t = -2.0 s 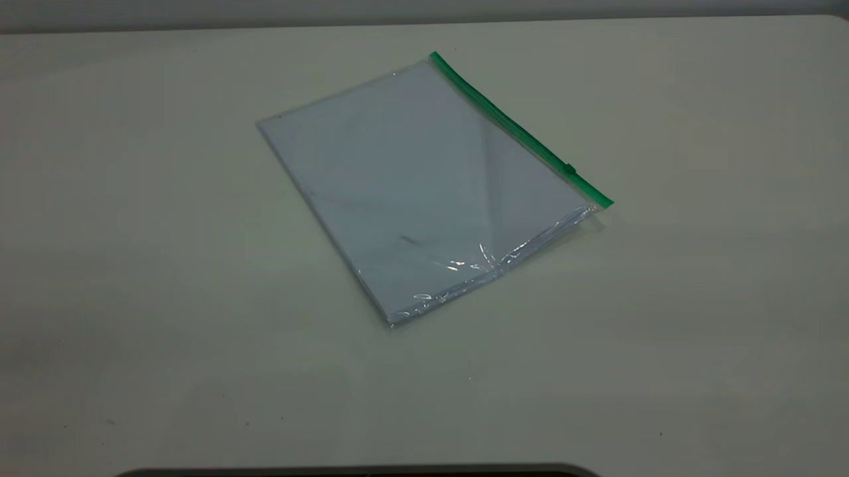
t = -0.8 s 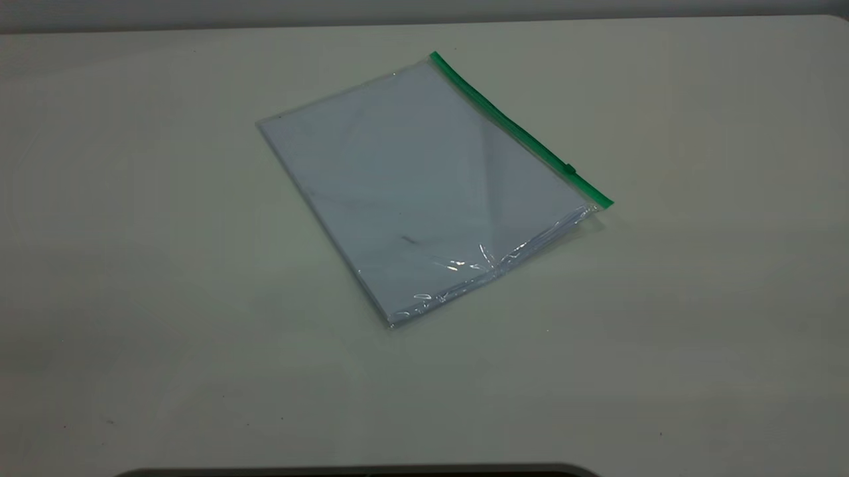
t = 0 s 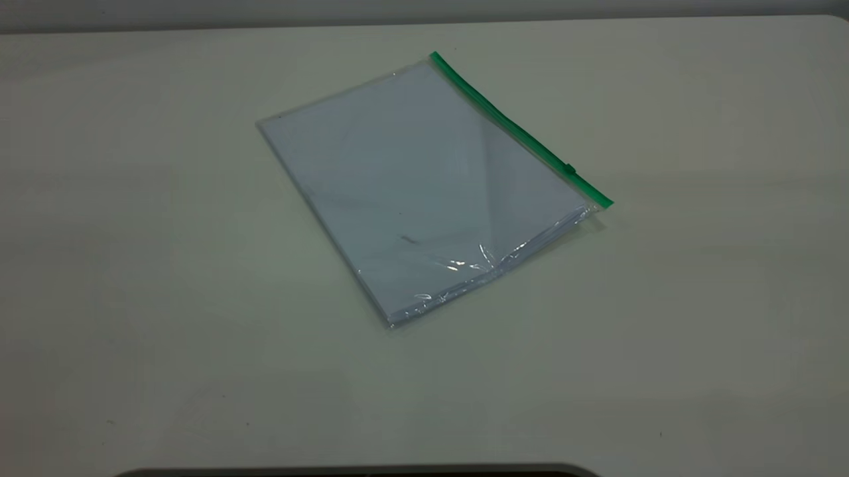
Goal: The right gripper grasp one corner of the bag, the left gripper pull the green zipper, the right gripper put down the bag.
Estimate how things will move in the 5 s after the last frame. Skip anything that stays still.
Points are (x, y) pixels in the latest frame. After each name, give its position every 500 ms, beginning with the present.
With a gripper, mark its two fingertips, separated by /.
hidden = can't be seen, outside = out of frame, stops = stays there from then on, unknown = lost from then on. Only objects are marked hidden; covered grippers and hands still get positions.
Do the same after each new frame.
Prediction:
clear plastic bag with green zipper: (427, 184) (427, 184) (427, 184) (427, 184) (427, 184) (427, 184) (428, 183) (432, 174) (436, 165) (435, 160) (431, 157)
robot's left gripper: outside outside outside outside outside/(211, 8) outside/(212, 6) outside/(214, 2) outside outside/(214, 10) outside outside/(428, 7)
robot's right gripper: outside outside (828, 75)/outside (688, 142)/(732, 158) (622, 181)/(655, 199) (599, 191)/(628, 208) (556, 204)/(582, 217) (548, 208)/(563, 215) (554, 184)/(556, 185) (585, 109)/(586, 109) (559, 121)/(561, 121)

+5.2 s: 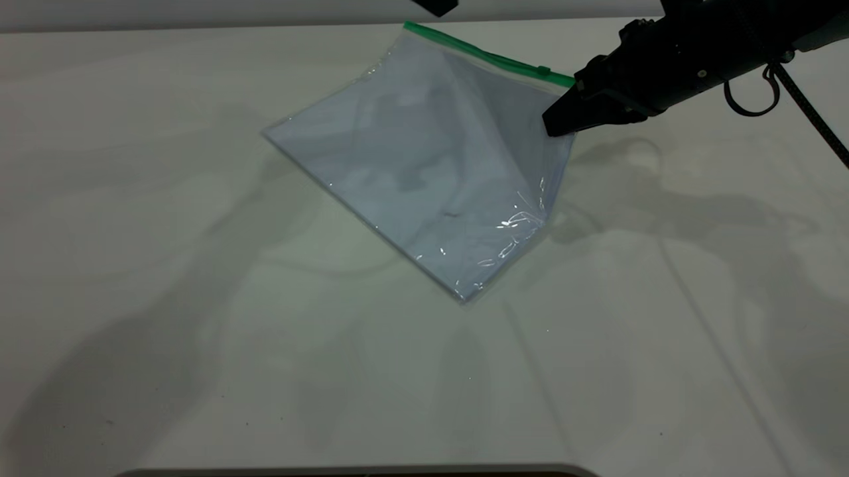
clear plastic bag with green zipper: (430, 156) (430, 163) (429, 161) (422, 155) (418, 159) (418, 159) (419, 159) (422, 157) (440, 160) (450, 158) (455, 161)
robot's left gripper: outside/(455, 4) outside/(478, 24) (486, 7)/(479, 44) outside/(519, 27) (539, 12)/(530, 52) (534, 33)/(526, 71) (533, 43)/(530, 63) (522, 50)/(521, 54) (483, 42)/(483, 46) (396, 49)/(396, 53) (321, 59)/(321, 62)
robot's right gripper: (551, 124)/(553, 123) (553, 139)/(555, 138) (556, 103)/(557, 101) (545, 103)/(546, 102) (540, 105)/(541, 104) (540, 105)/(541, 104) (540, 103)/(542, 101) (539, 93)/(540, 92) (569, 72)/(570, 71) (585, 65)/(587, 64) (588, 65)/(589, 65)

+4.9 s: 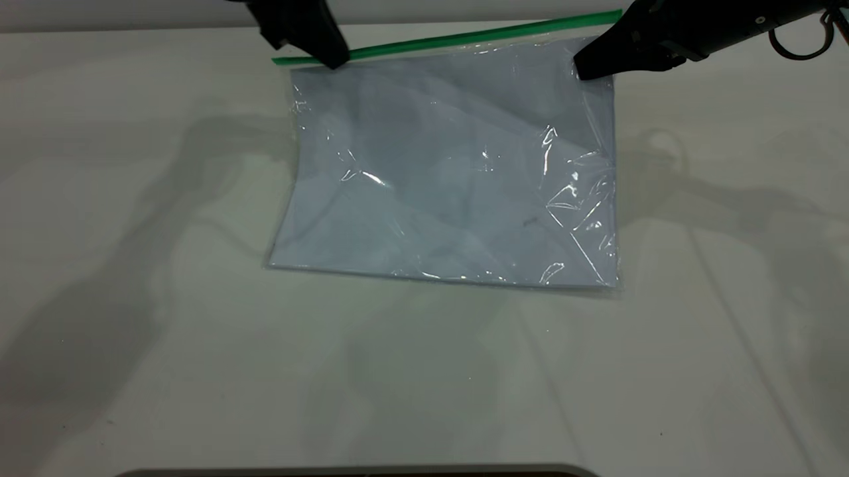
clear plastic bag with green zipper: (454, 160) (460, 163) (467, 171) (473, 183) (480, 196) stops
robot's left gripper: (336, 56)/(336, 59) (282, 66)/(283, 69) (260, 61)/(266, 79) outside outside outside outside outside outside outside outside
robot's right gripper: (587, 65)/(589, 65) (591, 67)/(593, 66) (598, 64)/(619, 61) outside outside outside outside outside outside outside outside

